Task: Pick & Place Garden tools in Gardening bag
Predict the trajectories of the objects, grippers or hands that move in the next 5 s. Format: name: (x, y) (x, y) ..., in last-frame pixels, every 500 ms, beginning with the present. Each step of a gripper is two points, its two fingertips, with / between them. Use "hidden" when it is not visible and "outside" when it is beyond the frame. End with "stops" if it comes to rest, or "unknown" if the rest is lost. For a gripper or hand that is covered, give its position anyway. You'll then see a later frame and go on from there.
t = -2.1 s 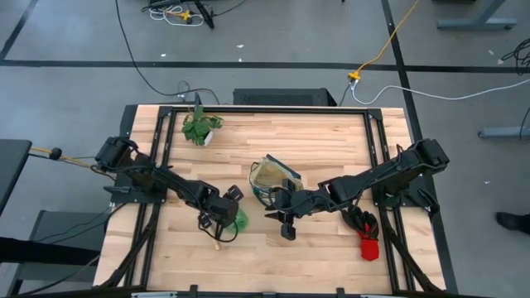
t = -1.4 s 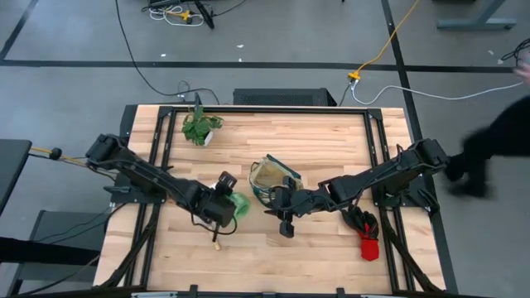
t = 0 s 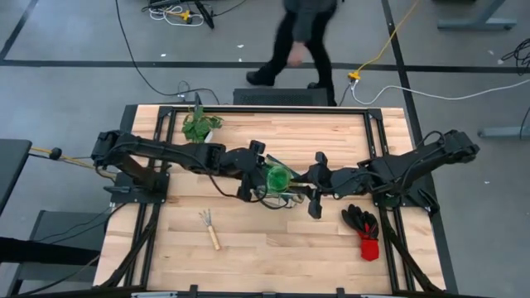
patterned gardening bag: (278, 181) (279, 183) (277, 184) (275, 184) (268, 182) (265, 182) stops
robot's left gripper: (273, 167)/(270, 177) (284, 165)/(282, 175) (283, 169)/(280, 179) (273, 170)/(270, 178) (265, 170)/(263, 179) (264, 172)/(261, 181) (261, 169)/(259, 180) (258, 168)/(255, 181) (258, 160)/(255, 174) (267, 167)/(264, 179) (276, 174)/(273, 184)

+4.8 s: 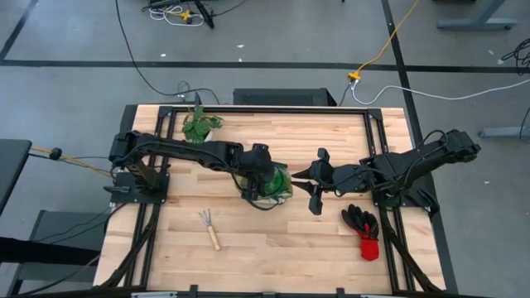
green spray bottle: (270, 180) (263, 179) stops
patterned gardening bag: (265, 181) (254, 180) stops
robot's left gripper: (270, 171)/(268, 181) (275, 177)/(273, 186) (274, 171)/(272, 181) (244, 160)/(242, 171) (228, 160)/(227, 171) stops
robot's right gripper: (290, 182)/(292, 177) (291, 183)/(292, 177) (291, 183)/(293, 177) (303, 195)/(305, 191) (326, 221)/(329, 217) (342, 233)/(346, 229) (354, 237)/(359, 233) (357, 234)/(366, 227) (356, 235)/(366, 228) (357, 235)/(365, 228) (360, 232)/(361, 232)

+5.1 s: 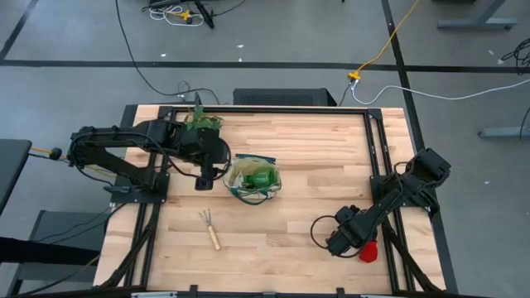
black and red gloves: (362, 233) (358, 230) (345, 218) (330, 197) (309, 174) (290, 162) (273, 159) (255, 155) (252, 163) (249, 168) (245, 172)
robot's right gripper: (360, 232)/(361, 232) (358, 231)/(358, 231) (349, 217)/(349, 217) (332, 197)/(332, 196) (310, 173)/(310, 173) (286, 157)/(286, 157) (270, 150)/(270, 150) (260, 156)/(260, 156) (259, 165)/(259, 165) (257, 173)/(257, 173) (250, 171)/(250, 171)

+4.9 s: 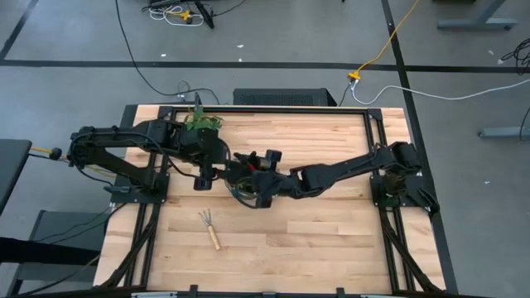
patterned gardening bag: (253, 177) (255, 177) (257, 178) (257, 178) (259, 180) (258, 181) (258, 181) (258, 181) (263, 180) stops
robot's right gripper: (252, 172)/(252, 172) (251, 174)/(251, 174) (250, 176)/(250, 176) (250, 177)/(250, 177) (252, 183)/(253, 179) (260, 187)/(264, 176) (257, 188)/(263, 176) (259, 187)/(262, 180) (266, 183)/(266, 182) (273, 175)/(273, 175) (275, 177)/(275, 177)

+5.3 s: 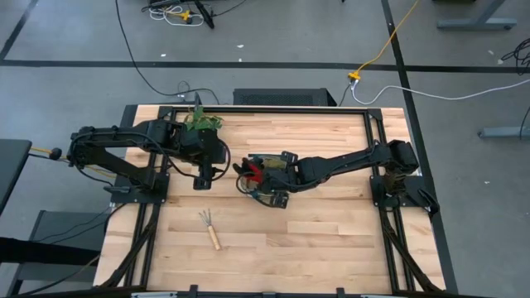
robot's left gripper: (225, 159)/(224, 170) (225, 159)/(224, 170) (225, 159)/(224, 170) (222, 162)/(221, 173) (213, 191)/(209, 201) (208, 204)/(204, 214) (207, 212)/(202, 221) (208, 216)/(202, 225) (210, 218)/(204, 226) (211, 219)/(206, 227) (214, 222)/(209, 230)
robot's right gripper: (274, 179)/(274, 179) (271, 183)/(271, 183) (271, 181)/(272, 179) (271, 180)/(272, 175) (271, 187)/(272, 181) (269, 187)/(271, 182) stops

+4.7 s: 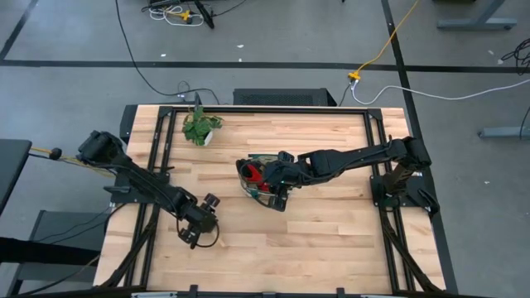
wooden-handled hand rake: (210, 228) (213, 227) (217, 225) (222, 215) (232, 194) (242, 172) (253, 172) (265, 171) (268, 171) (269, 173) (270, 176)
robot's left gripper: (213, 221)/(208, 229) (214, 222)/(209, 230) (212, 225)/(211, 228) (218, 219)/(217, 222) (227, 189)/(227, 192) (236, 169)/(236, 172) (247, 157)/(246, 160) (256, 158)/(254, 160) (254, 155)/(253, 157) (254, 159)/(254, 162) (259, 163)/(258, 166)
robot's right gripper: (265, 187)/(266, 181) (265, 187)/(266, 181) (265, 187)/(266, 181) (266, 187)/(268, 181) (272, 175)/(274, 169) (286, 163)/(289, 158) (303, 151)/(306, 147) (308, 150)/(312, 146) (309, 151)/(312, 146) (310, 151)/(313, 146) (313, 153)/(317, 148)

